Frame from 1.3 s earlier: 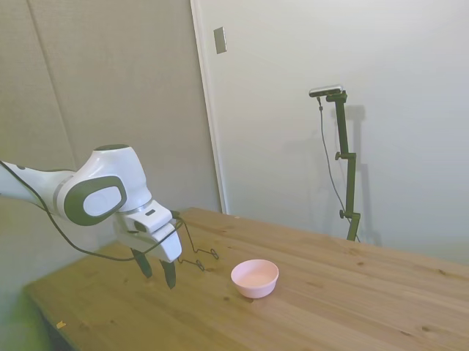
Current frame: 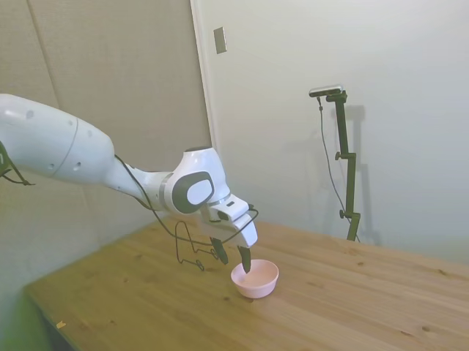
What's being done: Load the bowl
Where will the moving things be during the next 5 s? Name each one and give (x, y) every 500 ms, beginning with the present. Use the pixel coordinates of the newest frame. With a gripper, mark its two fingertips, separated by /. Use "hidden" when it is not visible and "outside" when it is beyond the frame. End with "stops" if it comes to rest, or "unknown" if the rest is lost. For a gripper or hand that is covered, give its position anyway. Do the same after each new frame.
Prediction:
pink bowl: (255, 279) (255, 279) (255, 279) (254, 279) (240, 256) (219, 244) (207, 236) (197, 229) (198, 232) (197, 233) (196, 236)
gripper: (248, 272)/(229, 264) (253, 279)/(234, 271) (248, 281)/(238, 276) (243, 274)/(242, 274) (228, 249)/(228, 249) (206, 236)/(206, 236) (186, 219)/(186, 219) (184, 221)/(184, 221) (184, 221)/(184, 221) (184, 222)/(184, 222) (183, 226)/(183, 226)

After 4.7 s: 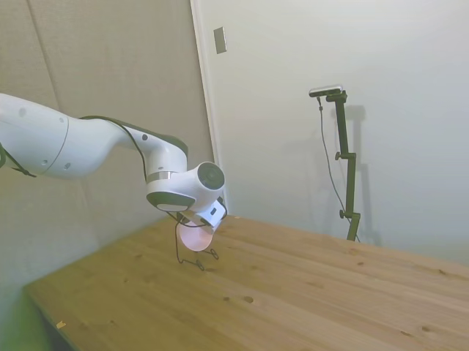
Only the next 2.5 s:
pink bowl: (196, 233) (195, 238) (194, 240) stops
gripper: (183, 222)/(183, 222) (183, 227)/(183, 227) (183, 230)/(183, 230) (184, 234)/(180, 230) (188, 225)/(174, 215) (197, 231)/(177, 214)

